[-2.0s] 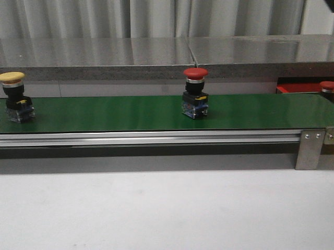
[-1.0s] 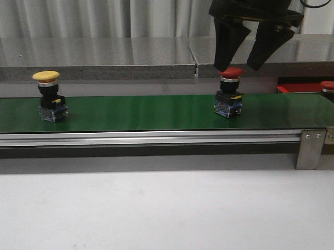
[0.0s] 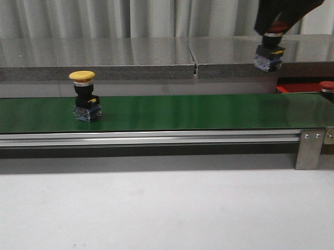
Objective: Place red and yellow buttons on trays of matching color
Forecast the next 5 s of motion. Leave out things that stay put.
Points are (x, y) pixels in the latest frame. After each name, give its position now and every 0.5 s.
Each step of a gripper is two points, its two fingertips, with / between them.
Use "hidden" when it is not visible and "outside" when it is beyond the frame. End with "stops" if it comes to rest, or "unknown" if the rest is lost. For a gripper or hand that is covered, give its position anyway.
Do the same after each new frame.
yellow push button: (85, 96) (102, 96) (122, 95) (139, 95) (158, 95) (172, 94) (189, 94) (206, 94) (223, 94) (243, 93) (278, 77)
robot's right gripper: (266, 28)/(284, 29) outside outside outside outside outside outside (331, 18)/outside (261, 28)/(286, 31) (245, 62)/(269, 60) (249, 84)/(262, 81)

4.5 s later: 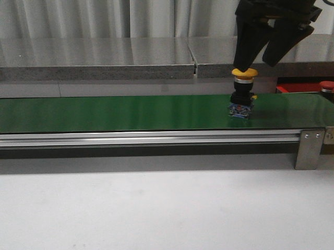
yellow push button: (243, 93) (278, 77) (312, 62) (333, 52) hidden hidden hidden hidden hidden hidden hidden
robot's right gripper: (245, 62)/(269, 60) (249, 84)/(262, 81) (282, 44)/(301, 45) outside outside outside outside outside outside outside outside

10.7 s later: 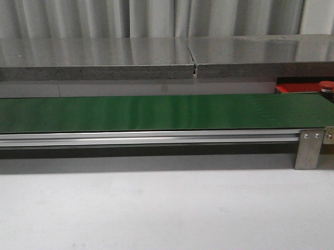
yellow push button: hidden hidden hidden hidden hidden hidden (2, 97) (10, 97) (23, 96) (38, 96) (54, 95)

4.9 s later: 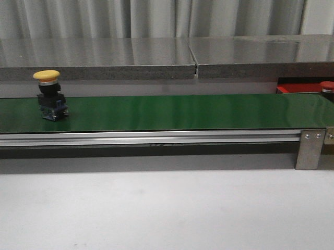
yellow push button: (51, 95) (67, 95) (83, 95) (99, 95) (116, 94) (132, 94) (147, 94) (163, 87) (181, 58) (236, 42) hidden
red push button: hidden hidden hidden hidden (6, 96) (15, 96) (30, 95) (46, 95) (62, 95) (79, 94) (96, 94)
robot's right gripper: outside outside outside outside outside (214, 27)/(245, 26) (155, 71)/(182, 67) (150, 84)/(166, 81) (161, 49)/(179, 48) (247, 26)/(266, 27) outside

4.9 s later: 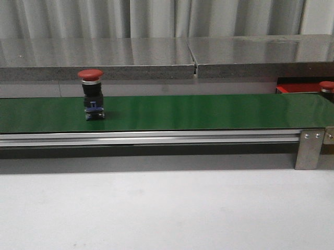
red push button: (92, 94) (109, 94) (126, 94) (142, 93) (158, 93) (175, 93) (191, 93) (208, 92) (225, 92) (246, 80) (268, 62)
robot's right gripper: outside outside outside outside outside outside outside (294, 47)/(326, 49) (230, 64)/(258, 64) (226, 80)/(243, 80) (264, 47)/(282, 48)

